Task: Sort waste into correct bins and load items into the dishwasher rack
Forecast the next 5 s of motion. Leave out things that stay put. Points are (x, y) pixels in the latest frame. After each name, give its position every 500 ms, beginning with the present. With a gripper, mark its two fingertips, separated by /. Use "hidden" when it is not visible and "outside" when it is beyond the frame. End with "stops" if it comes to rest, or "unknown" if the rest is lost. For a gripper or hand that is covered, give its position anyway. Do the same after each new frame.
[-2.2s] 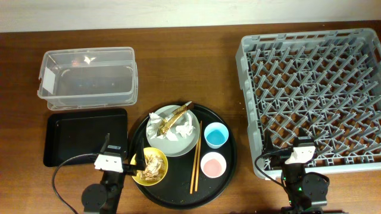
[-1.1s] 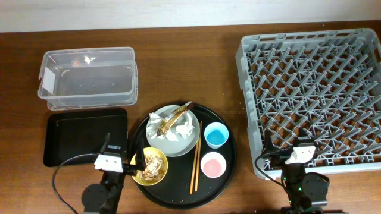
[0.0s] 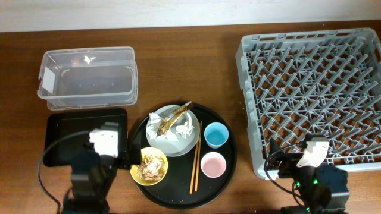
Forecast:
gold wrapper: (174, 118) (174, 118) (173, 118) hidden hidden (94, 85) (94, 85) (92, 85) (90, 86) hidden hidden
large crumpled white napkin: (161, 128) (161, 128) (161, 128) (161, 128) (161, 129) (161, 129) (161, 129) (141, 110) (116, 87) stops
robot's left gripper: (107, 131)/(139, 135) (123, 104)/(153, 109) (165, 115)/(178, 123) (167, 106)/(167, 106) (99, 67)/(117, 68) (153, 124)/(169, 129) (162, 127)/(163, 128) (110, 63)/(112, 63) (153, 102)/(168, 106) (178, 131)/(178, 131) (99, 70)/(118, 69)

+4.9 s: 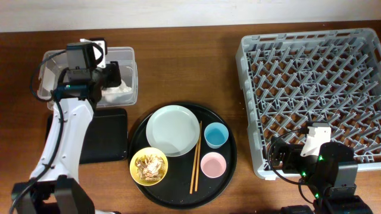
yellow bowl: (149, 166) (149, 166) (148, 165) (144, 156) (129, 129) (107, 120) (100, 115) (99, 111) (98, 108) (135, 119) (168, 123)
food scraps: (150, 167) (150, 167) (149, 166) (145, 158) (129, 132) (102, 128) (96, 134) stops
robot's left gripper: (100, 69)/(117, 68) (143, 119)/(160, 120) (164, 166)/(173, 166) (164, 163)/(165, 163) (138, 123)/(138, 123) (111, 110)/(111, 110) (98, 111)/(98, 111) (96, 107)/(96, 107) (95, 106)/(95, 106) (140, 121)/(140, 121) (182, 129)/(183, 129)

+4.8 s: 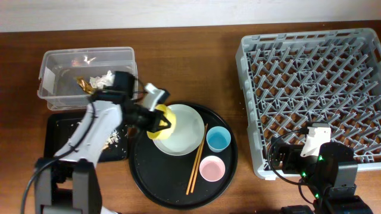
yellow bowl: (161, 122) (177, 125) (177, 125) (177, 125) (177, 125) (177, 125) (177, 125) (177, 125) (177, 125) (177, 125) hidden
blue cup: (218, 139) (218, 139) (216, 139) (216, 113) (222, 100) (228, 106) (228, 107) (305, 104) (352, 124) (353, 133) (354, 133)
robot's left gripper: (171, 126)/(171, 126) (178, 126)/(190, 131) (206, 134)/(214, 140) (212, 113)/(212, 113) (219, 102)/(219, 102) (221, 104)/(221, 104) (214, 106)/(221, 104) (138, 107)/(155, 104) (136, 107)/(154, 104) (140, 111)/(159, 109) (190, 155)/(207, 165)
robot's right gripper: (273, 139)/(305, 140) (273, 139)/(305, 140) (273, 139)/(305, 140) (275, 134)/(307, 135) (228, 126)/(244, 109) (227, 120)/(236, 103) (228, 119)/(235, 107) (304, 111)/(321, 115) (361, 120)/(375, 134) (340, 106)/(356, 125) (286, 103)/(310, 110)

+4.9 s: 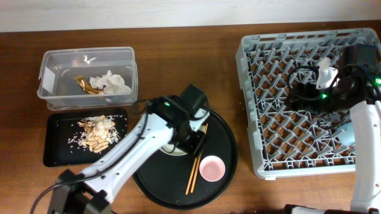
pink cup: (212, 168) (210, 159) (218, 124) (223, 99) (222, 95) (222, 93) (225, 98) (253, 104) (323, 113) (318, 121) (318, 121)
robot's left gripper: (184, 144)/(202, 153) (202, 159)/(202, 159) (206, 91)/(206, 91) (219, 98)/(219, 98) (211, 91)/(211, 91) (216, 93)/(216, 93) (220, 97)/(220, 97) (181, 111)/(194, 108) (131, 109)/(147, 106) (130, 110)/(148, 106) (141, 114)/(159, 113)
robot's right gripper: (285, 103)/(309, 110) (285, 104)/(313, 112) (251, 106)/(257, 100) (241, 108)/(244, 98) (235, 115)/(240, 105) (234, 107)/(236, 93) (230, 106)/(228, 95) (239, 112)/(246, 108) (333, 106)/(351, 116) (315, 107)/(341, 122) (259, 108)/(283, 112)

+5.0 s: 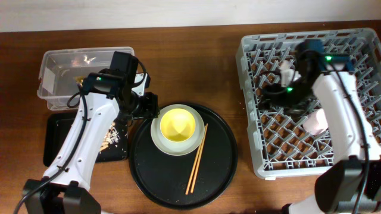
yellow bowl: (177, 125) (177, 125) (229, 77) hidden (373, 64) hidden hidden hidden (346, 83) (346, 83) hidden
grey plate: (177, 130) (177, 130) (177, 130) (177, 130) (177, 130) (177, 130) (177, 132) (177, 134) (190, 112) hidden (294, 71)
robot's left gripper: (141, 114)/(159, 113) (108, 123)/(132, 117) (107, 123)/(133, 116) (107, 121)/(134, 114) stops
robot's right gripper: (259, 108)/(283, 112) (186, 123)/(203, 119) (213, 107)/(213, 107) (371, 45)/(371, 45) (378, 70)/(379, 70) (336, 77)/(350, 78) (229, 90)/(250, 90) (197, 133)/(208, 131) (211, 119)/(212, 119) (334, 40)/(334, 40) (307, 65)/(319, 64)

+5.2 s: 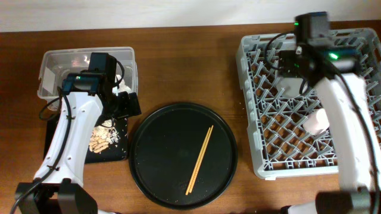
wooden chopstick: (201, 159) (201, 159) (201, 159) (205, 161) (216, 139) (225, 88) (222, 81) stops
wooden chopstick: (198, 161) (198, 161) (197, 161) (196, 160) (196, 160) (196, 160) (196, 160) (198, 161) (209, 158) (235, 132) (273, 108)
robot's right gripper: (286, 66)/(316, 66) (202, 147)/(219, 146) (201, 162)/(217, 162) (208, 160)/(213, 161) (213, 152)/(214, 152) (271, 103)/(271, 103) (230, 102)/(257, 103) (188, 157)/(211, 156) (203, 159)/(208, 160) (207, 157)/(207, 157) (272, 95)/(272, 95)

